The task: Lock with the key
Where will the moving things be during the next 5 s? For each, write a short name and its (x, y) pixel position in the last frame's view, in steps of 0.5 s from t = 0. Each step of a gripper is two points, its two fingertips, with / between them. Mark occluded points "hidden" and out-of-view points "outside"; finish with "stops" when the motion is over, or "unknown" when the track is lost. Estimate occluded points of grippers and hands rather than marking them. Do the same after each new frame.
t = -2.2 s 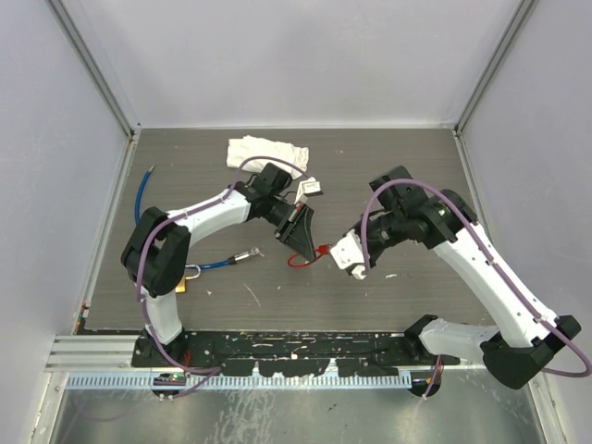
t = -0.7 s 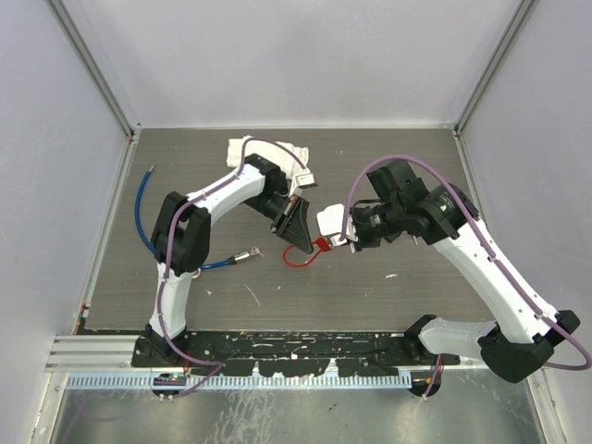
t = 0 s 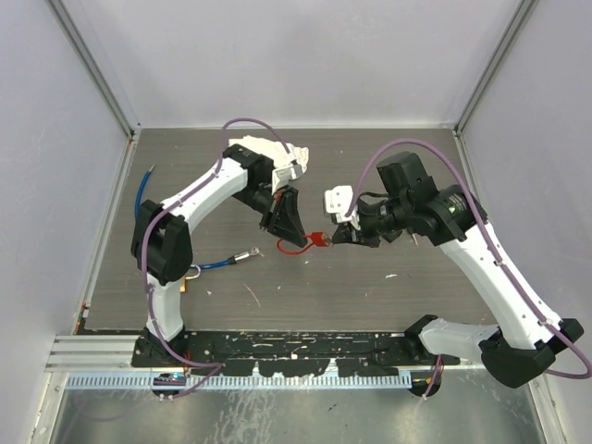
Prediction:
red cable padlock: (303, 242) (308, 230) (314, 212) (308, 233) (306, 237) (306, 237) (308, 236) (325, 233) (353, 226) (360, 213) (361, 209)
small silver key: (330, 241) (337, 231) (341, 218) (339, 235) hidden hidden hidden hidden hidden hidden hidden
robot's left gripper: (306, 243)/(305, 243) (311, 229)/(310, 231) (316, 211)/(315, 213) (312, 234)/(311, 235) (310, 238)/(309, 239) (312, 235)/(311, 237) (312, 232)/(309, 235) (318, 217)/(298, 244) (352, 199)/(322, 242) (310, 195)/(292, 233) (330, 236)/(306, 270)
robot's right gripper: (333, 239)/(333, 239) (340, 229)/(340, 228) (345, 215)/(345, 215) (339, 231)/(340, 227) (331, 243)/(335, 221) (318, 246)/(324, 225) (318, 239)/(321, 233) (336, 241)/(338, 234) (373, 232)/(376, 225) (375, 221)/(379, 216) (376, 219)/(380, 213)

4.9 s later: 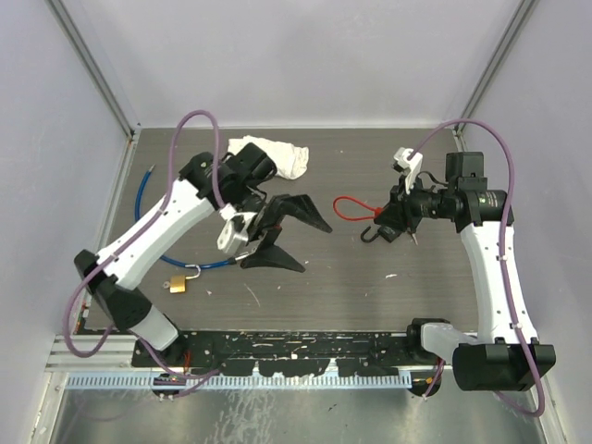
red cable padlock: (361, 210) (362, 196) (360, 195) (355, 216) (347, 221) (343, 225) (340, 228) (337, 231) (333, 233) stops
robot's left gripper: (330, 232)/(304, 270) (345, 173)/(340, 199) (277, 146)/(308, 182) (310, 196)/(318, 229) (343, 223)/(346, 247) (327, 227)/(328, 260) (335, 218)/(341, 250) (347, 239)/(347, 241) (337, 242)/(337, 244) (332, 244)/(332, 246) (332, 243)/(332, 246)
robot's right gripper: (376, 219)/(380, 213) (378, 210)/(382, 205) (376, 208)/(380, 203) (377, 225)/(378, 217) (363, 228)/(363, 220) (362, 229)/(362, 221) (356, 235)/(356, 227) (354, 236)/(354, 228) (353, 240)/(353, 220) (352, 239)/(353, 223) (352, 234)/(353, 228)

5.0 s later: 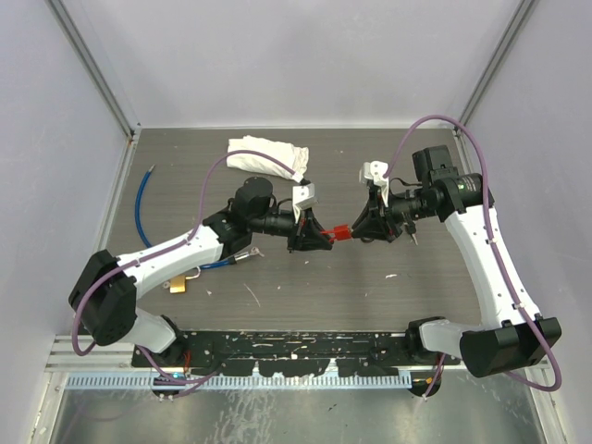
red cable padlock: (329, 234) (328, 236) (327, 237) (324, 238) (321, 240) (318, 242) (316, 243) (312, 245) (309, 246) (306, 244) (304, 243)
small silver key: (353, 230) (353, 232) (352, 232) (348, 233) (345, 234) (341, 236) (339, 237) (336, 239) (333, 241) (329, 238) (327, 236)
robot's left gripper: (332, 243)/(332, 245) (331, 244)/(331, 246) (330, 246)/(330, 248) (328, 244)/(329, 245) (325, 245)/(325, 247) (324, 250)/(324, 252) (315, 251)/(315, 253) (313, 250)/(314, 252) (309, 252)/(309, 254) (301, 244)/(302, 246) (307, 254)/(308, 256)
robot's right gripper: (352, 234)/(352, 228) (352, 234)/(353, 229) (349, 235)/(349, 231) (349, 230)/(349, 230) (346, 234)/(346, 234) (347, 239)/(347, 239) (339, 240)/(339, 239) (339, 239)/(339, 238) (336, 242)/(336, 242) (344, 242)/(344, 242) (347, 268)/(344, 230)

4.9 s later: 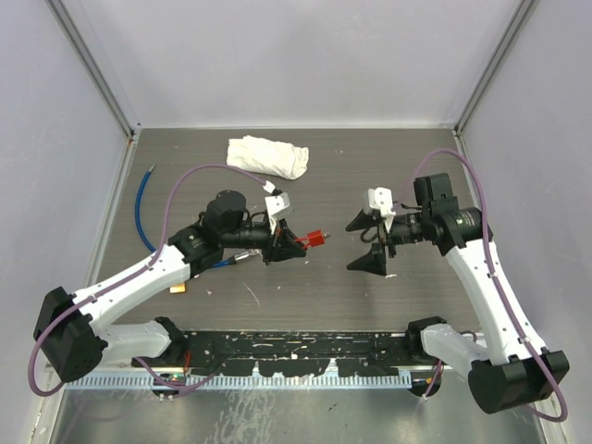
robot's left gripper: (305, 251)/(306, 253) (310, 257)/(310, 259) (309, 258)/(309, 260) (310, 258)/(310, 260) (310, 258)/(310, 260) (309, 260)/(309, 262) (307, 258)/(307, 260) (309, 248)/(309, 249) (296, 245)/(297, 247) (303, 249)/(303, 250) (293, 244)/(294, 246)
robot's right gripper: (347, 265)/(346, 229) (346, 266)/(340, 229) (345, 267)/(339, 229) (337, 261)/(332, 232) (329, 252)/(327, 237) (328, 247)/(327, 241) (327, 243)/(327, 242) (329, 234)/(329, 233) (319, 236)/(319, 235) stops

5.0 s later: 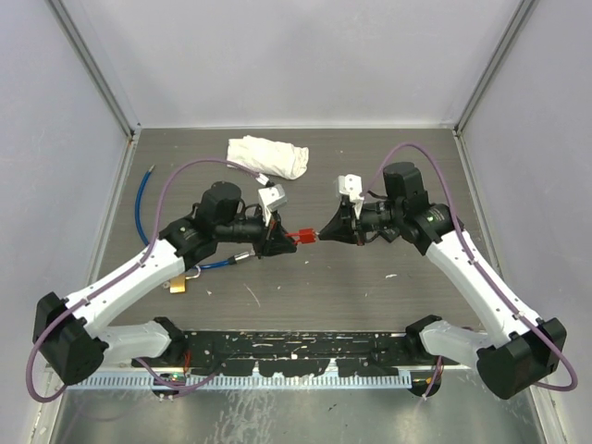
robot's left gripper: (293, 244)/(294, 246) (289, 243)/(289, 244) (296, 256)/(296, 258) (302, 256)/(302, 257) (300, 258)/(300, 259) (298, 255)/(298, 257) (295, 249)/(296, 250) (287, 247)/(288, 249) (291, 253)/(291, 255) stops
robot's right gripper: (320, 234)/(320, 234) (325, 239)/(325, 239) (326, 255)/(322, 224) (316, 248)/(313, 232) (320, 245)/(320, 244) (325, 240)/(325, 239) (334, 240)/(333, 236) (333, 255)/(331, 227) (320, 253)/(318, 231) (318, 250)/(316, 239) (319, 250)/(317, 243)

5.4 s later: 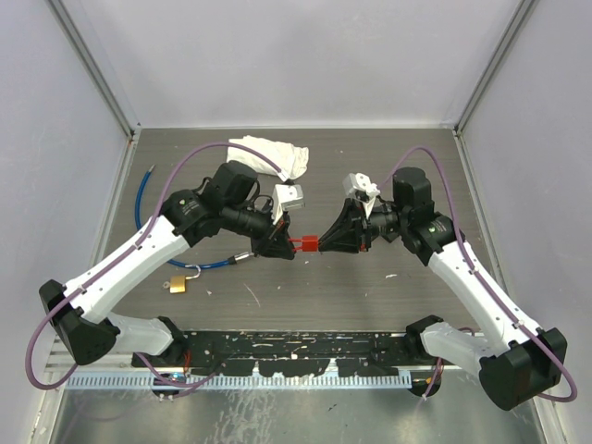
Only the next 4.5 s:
small silver key: (321, 243) (322, 242) (323, 241) (319, 244) (316, 247) (315, 248) stops
robot's left gripper: (294, 253)/(294, 256) (293, 254)/(294, 256) (296, 253)/(297, 255) (283, 246)/(284, 248) (290, 256)/(290, 258) (291, 258)/(292, 260) (289, 258)/(290, 260) (288, 255)/(288, 257) (286, 256)/(286, 258) (282, 253)/(283, 255)

